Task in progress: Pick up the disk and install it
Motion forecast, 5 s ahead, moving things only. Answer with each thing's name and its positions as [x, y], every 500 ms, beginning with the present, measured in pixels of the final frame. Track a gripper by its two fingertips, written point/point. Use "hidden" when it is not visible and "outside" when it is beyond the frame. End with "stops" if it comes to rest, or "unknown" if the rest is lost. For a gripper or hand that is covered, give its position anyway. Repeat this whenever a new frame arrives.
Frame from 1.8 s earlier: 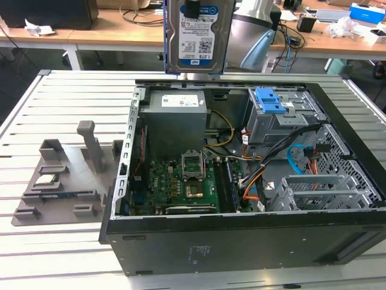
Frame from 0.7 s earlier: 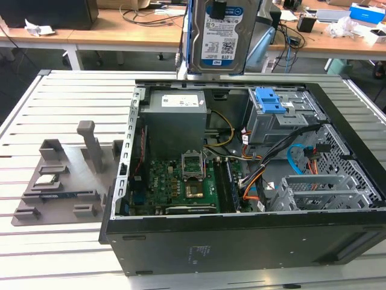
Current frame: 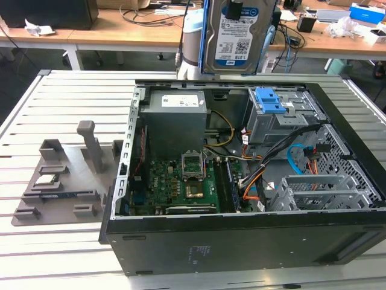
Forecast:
hard disk in blue caddy: [236, 31] [254, 31] [268, 32] [273, 32] [275, 33] [277, 36] [279, 38] [281, 40] [283, 42] [285, 45] [287, 47]
black two-finger gripper: [233, 19]/[231, 14] [252, 20]/[249, 15] [268, 21]/[264, 16] [272, 21]/[268, 16] [275, 22]/[271, 17] [276, 25]/[273, 19] [278, 27]/[274, 21] [280, 30]/[276, 23] [282, 32]/[278, 26] [284, 35]/[280, 28] [286, 37]/[282, 31]

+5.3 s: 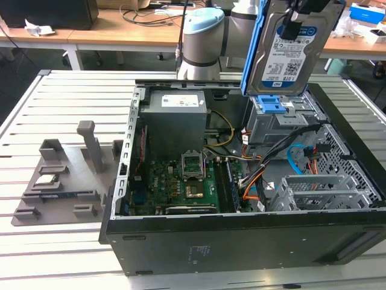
hard disk in blue caddy: [288, 49] [291, 51] [293, 54] [296, 57] [299, 60] [302, 64] [305, 68] [309, 74] [313, 81] [317, 87] [321, 93]
black two-finger gripper: [288, 39]/[283, 33] [291, 43]/[286, 36] [293, 46]/[288, 39] [296, 50]/[291, 43] [299, 54]/[293, 47] [302, 58]/[296, 51] [305, 63]/[299, 55] [309, 69]/[303, 60] [314, 76]/[308, 67] [319, 83]/[312, 73] [324, 89]/[317, 80]

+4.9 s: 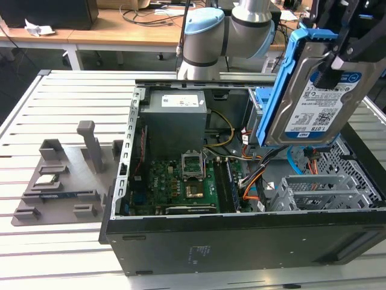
hard disk in blue caddy: [320, 92] [324, 97] [332, 98] [338, 99] [341, 101] [342, 102] [342, 106] [342, 110] [340, 114] [340, 117] [345, 119]
black two-finger gripper: [323, 88]/[316, 79] [327, 93]/[320, 83] [336, 95]/[328, 85] [342, 96]/[334, 86] [345, 97]/[336, 87] [346, 99]/[338, 90] [346, 103]/[338, 93] [345, 107]/[337, 98] [344, 112]/[335, 102] [344, 115]/[336, 105] [350, 118]/[341, 108]

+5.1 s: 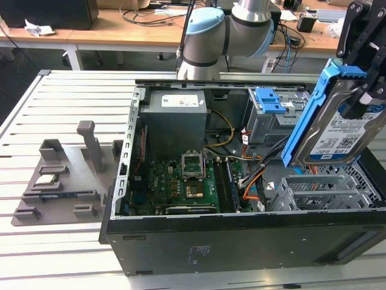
hard disk in blue caddy: [346, 120] [348, 122] [349, 125] [348, 128] [348, 130] [347, 133] [347, 135] [348, 136] [349, 137] stops
black two-finger gripper: [351, 118]/[343, 109] [353, 121]/[344, 112] [353, 124]/[345, 115] [353, 127]/[344, 117] [352, 130]/[344, 120] [352, 132]/[343, 123] [351, 134]/[343, 125] [352, 136]/[344, 126] [353, 137]/[345, 127] stops

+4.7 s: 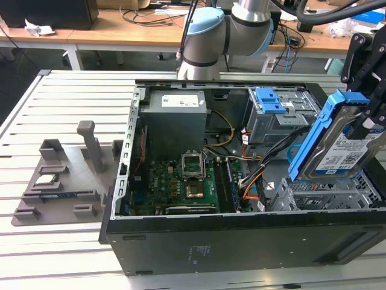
hard disk in blue caddy: [351, 139] [351, 139] [351, 140] [349, 143] [349, 146] [349, 149] [346, 153] [343, 156] [341, 160] [338, 163] [334, 167]
black two-finger gripper: [355, 139]/[347, 129] [355, 140]/[347, 130] [355, 140]/[347, 130] [353, 144]/[346, 134] [353, 147]/[345, 137] [353, 150]/[345, 140] [350, 153]/[342, 144] [347, 157]/[339, 147] [344, 161]/[336, 151] [341, 164]/[334, 154] [341, 165]/[331, 154]

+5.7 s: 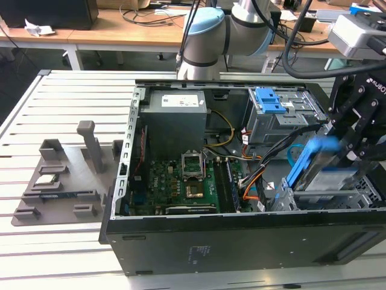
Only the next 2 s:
hard disk in blue caddy: [330, 173] [308, 200] stops
black two-finger gripper: [340, 167]/[327, 153] [339, 166]/[324, 153] [335, 160]/[329, 155] stops

